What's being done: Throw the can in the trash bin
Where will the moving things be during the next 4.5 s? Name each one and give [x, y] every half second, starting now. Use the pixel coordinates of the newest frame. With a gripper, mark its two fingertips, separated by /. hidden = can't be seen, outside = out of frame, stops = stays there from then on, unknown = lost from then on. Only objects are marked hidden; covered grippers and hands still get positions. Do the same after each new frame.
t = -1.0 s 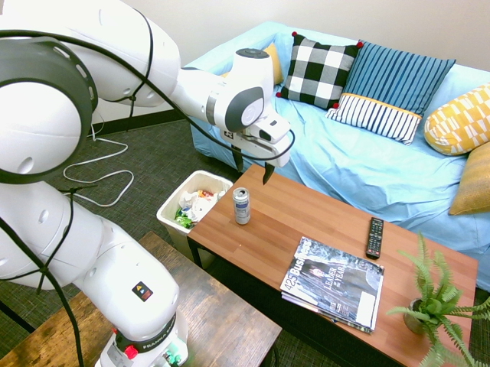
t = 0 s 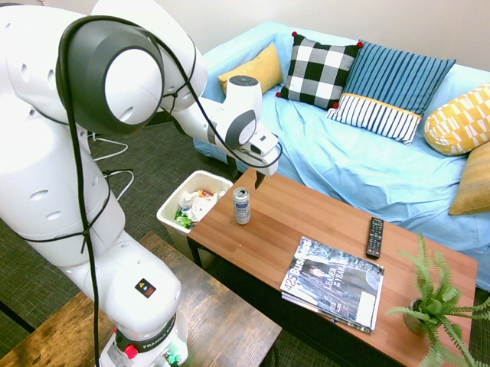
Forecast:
silver and blue drink can: [242, 206] [242, 206] [242, 206] [242, 206] [242, 207] [242, 206] [226, 181] [210, 156] [200, 152] [194, 153]
gripper: [257, 186]/[237, 175] [254, 188]/[235, 178] [253, 196]/[235, 186] [251, 201]/[232, 192] [251, 202]/[232, 193] [251, 202]/[236, 194] [250, 181]/[238, 175] [217, 148]/[205, 145] [199, 144]/[187, 141] [194, 141]/[182, 139]

